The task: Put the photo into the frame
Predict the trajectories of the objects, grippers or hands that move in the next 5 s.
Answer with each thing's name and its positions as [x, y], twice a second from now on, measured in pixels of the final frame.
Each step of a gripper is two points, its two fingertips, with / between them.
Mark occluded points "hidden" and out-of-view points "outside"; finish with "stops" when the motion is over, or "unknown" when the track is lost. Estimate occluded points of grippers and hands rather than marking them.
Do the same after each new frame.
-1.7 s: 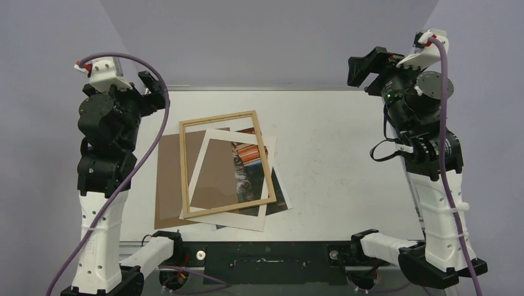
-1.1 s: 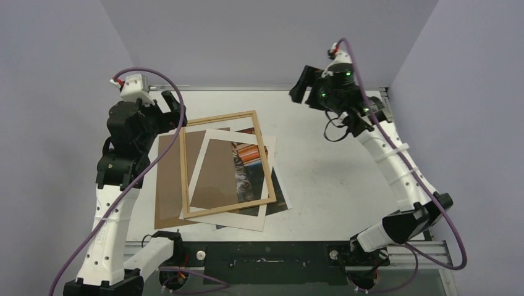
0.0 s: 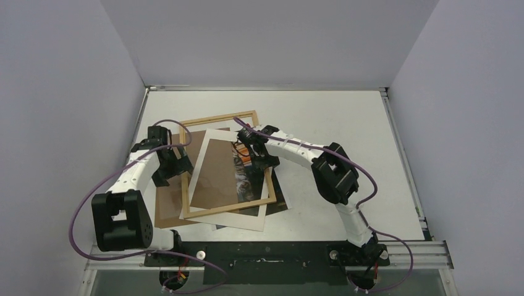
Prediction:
wooden picture frame: [224, 162] [226, 162] [253, 157] [280, 151] [297, 143] [307, 146] [317, 148] stops
white mat border: [231, 177] [232, 177] [239, 177] [246, 175] [256, 162] stops
robot's left gripper: [169, 184]/[191, 173] [169, 182]/[190, 171] [174, 173]/[194, 162] [185, 172]/[202, 160] [205, 163]/[220, 155] [204, 168]/[217, 162] [203, 169]/[215, 162] [191, 153]/[210, 145] [159, 146]/[179, 135] [172, 139]/[188, 130] [174, 140]/[190, 132]
robot's right gripper: [263, 169]/[273, 166] [267, 170]/[273, 169] [293, 159]/[298, 158] [324, 157]/[329, 157] [339, 156]/[344, 156] [348, 160]/[353, 160] [357, 162]/[364, 163] [350, 147]/[369, 151] [299, 130]/[314, 134] [253, 128]/[263, 133] [228, 139]/[239, 141]

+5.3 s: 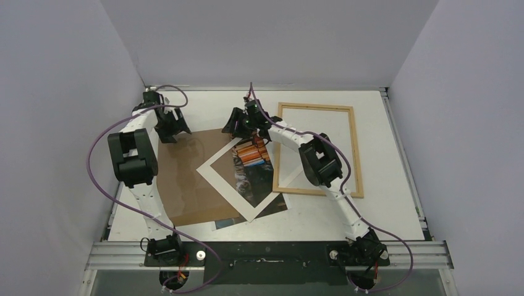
robot's left gripper: [177, 141]/[191, 133] [184, 143]/[195, 136] [187, 143]/[198, 137] [187, 143]/[198, 137] [187, 143]/[198, 137] [187, 143]/[198, 137] [187, 143]/[199, 137] [188, 142]/[199, 136] [188, 142]/[199, 136] [190, 140]/[202, 133] [205, 141]/[222, 135]
robot's right gripper: [223, 131]/[232, 134] [220, 121]/[229, 124] [217, 121]/[226, 123] [216, 119]/[225, 123] [215, 114]/[222, 120] [216, 115]/[223, 122] [218, 119]/[225, 125] [220, 121]/[226, 128] [222, 118]/[226, 128] [227, 130]/[228, 131] [227, 123]/[228, 124]

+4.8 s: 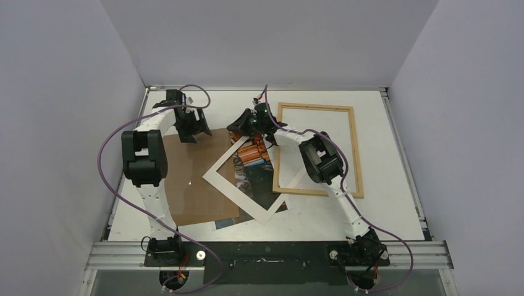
clear plastic sheet: [196, 173] [195, 169] [195, 167] [195, 164] [195, 162] [196, 160] [197, 160] [198, 159] [198, 159] [193, 157] [187, 150]
robot's left gripper: [197, 141]/[212, 134] [208, 131]/[228, 130] [213, 132]/[233, 133] [211, 131]/[232, 132] [211, 131]/[232, 132] [215, 134]/[231, 136] [223, 135]/[225, 136] [224, 133]/[225, 133] [224, 132]/[226, 133] [218, 127]/[220, 128] [209, 119]/[210, 119]
robot's right gripper: [227, 128]/[228, 129] [229, 122]/[230, 123] [232, 121]/[233, 122] [231, 118]/[232, 119] [231, 119]/[232, 120] [232, 116]/[232, 117] [233, 117]/[234, 119] [235, 109]/[241, 125] [245, 97]/[251, 115] [261, 106]/[268, 123] [244, 133]/[255, 147]

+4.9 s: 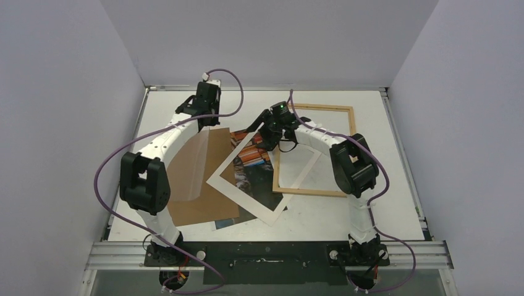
clear plastic sheet: [187, 152] [186, 133] [196, 124] [204, 127] [205, 127] [206, 128] [208, 130] [210, 131] [248, 120] [304, 94] [334, 90]
robot's left gripper: [210, 120]/[212, 120] [200, 92]/[202, 92] [195, 75]/[197, 75] [193, 76]/[195, 76] [191, 77]/[193, 76] [191, 78]/[192, 78] [186, 79]/[194, 77] [182, 75]/[207, 68] [175, 67]/[199, 58] [212, 109]/[233, 102] [250, 131]/[270, 129]
robot's right gripper: [245, 132]/[256, 145] [240, 136]/[253, 146] [231, 112]/[250, 113] [215, 128]/[238, 118] [212, 129]/[231, 119] [212, 135]/[225, 128] [217, 132]/[219, 131] [219, 131]/[220, 130] [246, 106]/[248, 105] [310, 81]/[311, 82] [343, 76]/[344, 78]

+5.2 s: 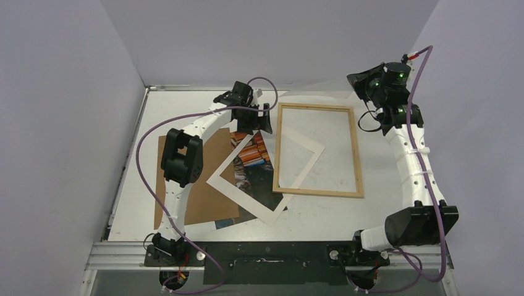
wooden picture frame: [317, 149] [317, 149] [317, 149] [312, 150] [291, 146] [287, 145] stops
clear plastic sheet: [337, 94] [363, 101] [387, 107] [385, 107] [348, 108] [317, 98] [307, 93] [290, 80] [265, 77] [258, 115] [265, 141]
robot's left gripper: [254, 134]/[272, 132] [265, 148]/[279, 147] [272, 146]/[280, 147] [271, 146]/[274, 146] [249, 143]/[253, 143] [245, 145]/[249, 144] [238, 139]/[246, 137] [206, 115]/[218, 106] [194, 123]/[208, 112] [187, 127]/[200, 115] [198, 131]/[211, 118]
robot's right gripper: [350, 76]/[351, 78] [366, 91]/[367, 92] [378, 97]/[379, 98] [377, 97]/[378, 99] [355, 90]/[356, 91] [335, 80]/[336, 81] [329, 78]/[330, 79] [307, 66]/[308, 67] [272, 55]/[273, 56] [267, 107]/[268, 108] [285, 135]/[286, 136]

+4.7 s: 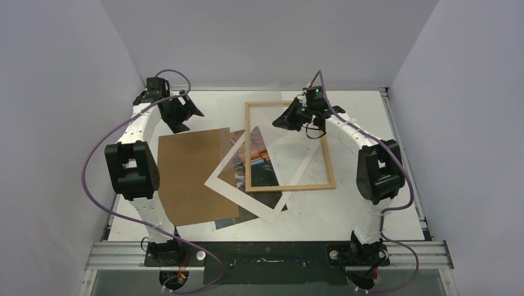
clear plastic sheet: [262, 135] [268, 146] [270, 150] [269, 150] [269, 150] [269, 150] [269, 150] [270, 149] [273, 148] [276, 147] [279, 145]
robot's left gripper: [189, 128]/[203, 115] [208, 138]/[221, 127] [216, 146]/[229, 139] [213, 146]/[226, 141] [214, 146]/[226, 143] [214, 146]/[225, 143] [214, 146]/[225, 144] [214, 146]/[225, 144] [216, 143]/[229, 139] [219, 139]/[232, 133] [224, 142]/[237, 136]
robot's right gripper: [274, 123]/[275, 124] [285, 145]/[286, 146] [279, 141]/[284, 144] [273, 132]/[281, 137] [272, 129]/[281, 135] [270, 128]/[277, 132] [266, 118]/[273, 123] [270, 118]/[270, 118] [280, 128]/[281, 129] [293, 136]/[294, 137] [301, 133]/[302, 134]

